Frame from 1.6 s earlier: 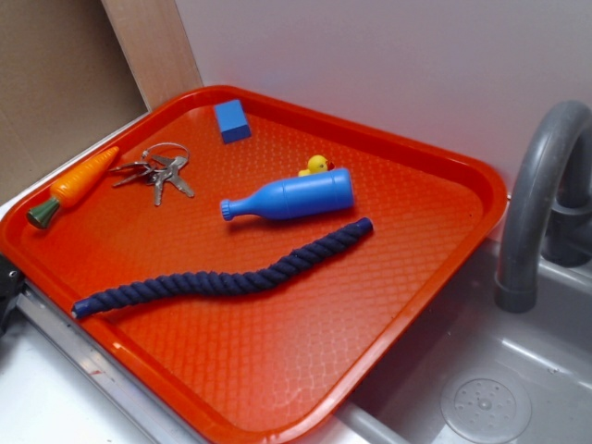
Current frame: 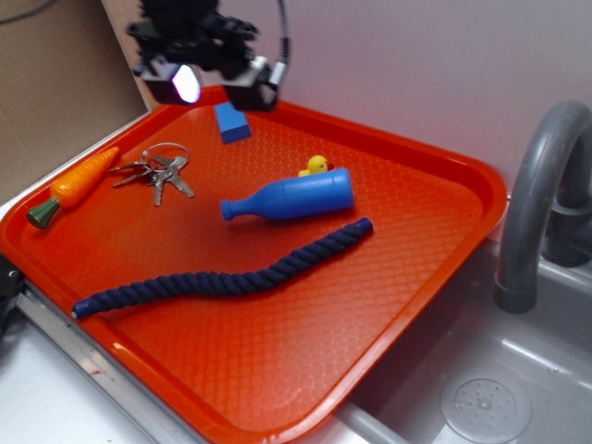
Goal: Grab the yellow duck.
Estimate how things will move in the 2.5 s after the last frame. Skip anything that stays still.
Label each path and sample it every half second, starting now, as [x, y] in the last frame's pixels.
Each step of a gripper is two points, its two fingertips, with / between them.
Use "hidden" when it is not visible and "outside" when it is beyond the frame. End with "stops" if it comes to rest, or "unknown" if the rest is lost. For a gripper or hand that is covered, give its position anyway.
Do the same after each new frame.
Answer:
yellow rubber duck: [315, 171] [315, 171] [321, 171] [330, 170] [306, 154] [192, 47]
blue plastic bottle: [295, 197] [296, 202] [298, 204] [303, 192] [292, 204] [276, 219]
robot's right gripper: [170, 91]/[228, 94] [243, 158]/[303, 158] [270, 180]/[329, 172] [296, 171]/[353, 169] [283, 160]/[319, 161] [163, 27]/[185, 23]

